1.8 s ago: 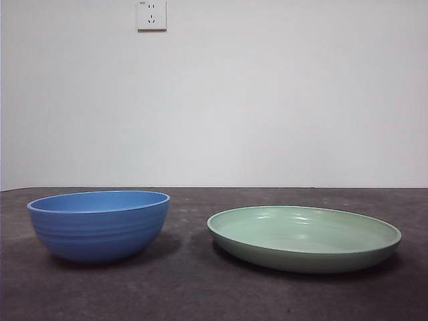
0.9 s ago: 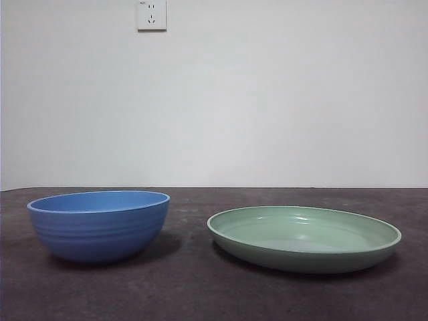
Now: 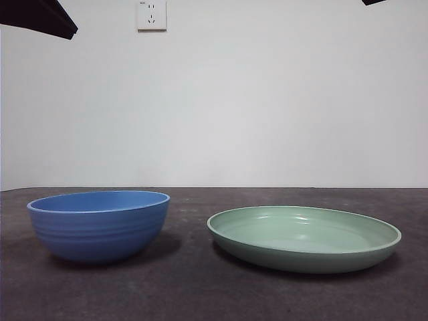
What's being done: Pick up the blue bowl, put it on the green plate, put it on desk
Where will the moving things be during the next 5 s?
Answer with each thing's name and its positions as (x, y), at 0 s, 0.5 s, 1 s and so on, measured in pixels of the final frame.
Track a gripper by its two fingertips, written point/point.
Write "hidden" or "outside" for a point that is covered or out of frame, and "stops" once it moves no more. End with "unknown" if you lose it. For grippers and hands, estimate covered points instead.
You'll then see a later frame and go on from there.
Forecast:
blue bowl: (98, 226) (98, 226) (98, 226) (98, 226) (98, 226) (98, 226) (95, 225) (100, 202) (144, 136) (220, 81) (285, 140)
left gripper: (72, 37)/(77, 29) (55, 58)/(95, 0) (44, 70)/(95, 6) (1, 121)/(67, 77) (9, 202)/(81, 161) (22, 228)/(70, 207) (36, 232)/(56, 226) (49, 207)/(58, 205) (95, 147)/(103, 143) (170, 101)/(177, 96) (230, 150)/(237, 147)
right gripper: (361, 0)/(365, 3) (361, 0)/(391, 31) (361, 0)/(392, 33) (368, 0)/(401, 47) (368, 0)/(401, 47) (368, 0)/(402, 47) (368, 0)/(402, 47) (377, 0)/(411, 49) outside outside outside

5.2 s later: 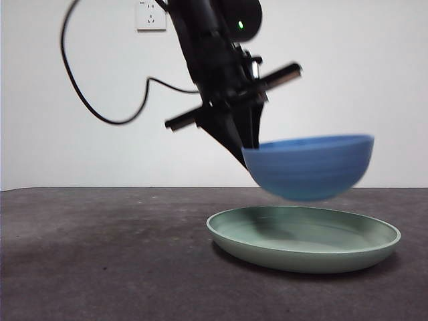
blue bowl: (308, 168) (304, 217) stops
left gripper: (251, 174)/(257, 171) (247, 215)/(254, 213) (249, 213)/(258, 210) (232, 184)/(293, 170) (203, 126)/(264, 114) (206, 71)/(265, 51) (203, 27)/(261, 0) outside (0, 47)/(7, 10) outside outside

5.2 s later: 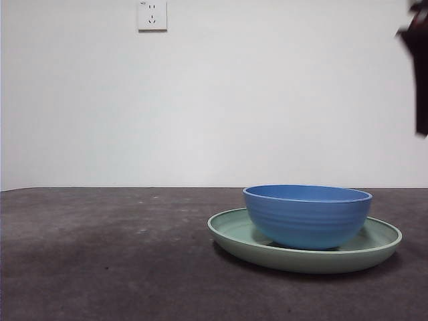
blue bowl: (307, 218) (307, 218) (293, 215) (285, 215) (283, 215) (277, 211) (256, 195) (211, 181) (179, 199) (179, 215) (178, 216)
green plate: (304, 239) (304, 239) (304, 239) (302, 241) (301, 242) (298, 237) (277, 220) (225, 206) (188, 225) (187, 240) (187, 241)
right gripper: (421, 136)/(427, 144) (386, 207)/(427, 216) (364, 230)/(412, 235) (365, 239)/(389, 241) (370, 242)/(380, 242) (364, 229)/(374, 229) (342, 209)/(351, 209) (296, 201)/(305, 201) (264, 222)/(273, 223) (255, 228)/(278, 240) (275, 162)/(326, 190)

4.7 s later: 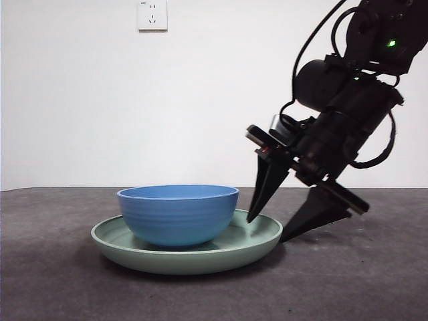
right gripper: (249, 222)/(282, 241) (291, 126)/(353, 159) outside outside outside outside outside outside outside outside outside

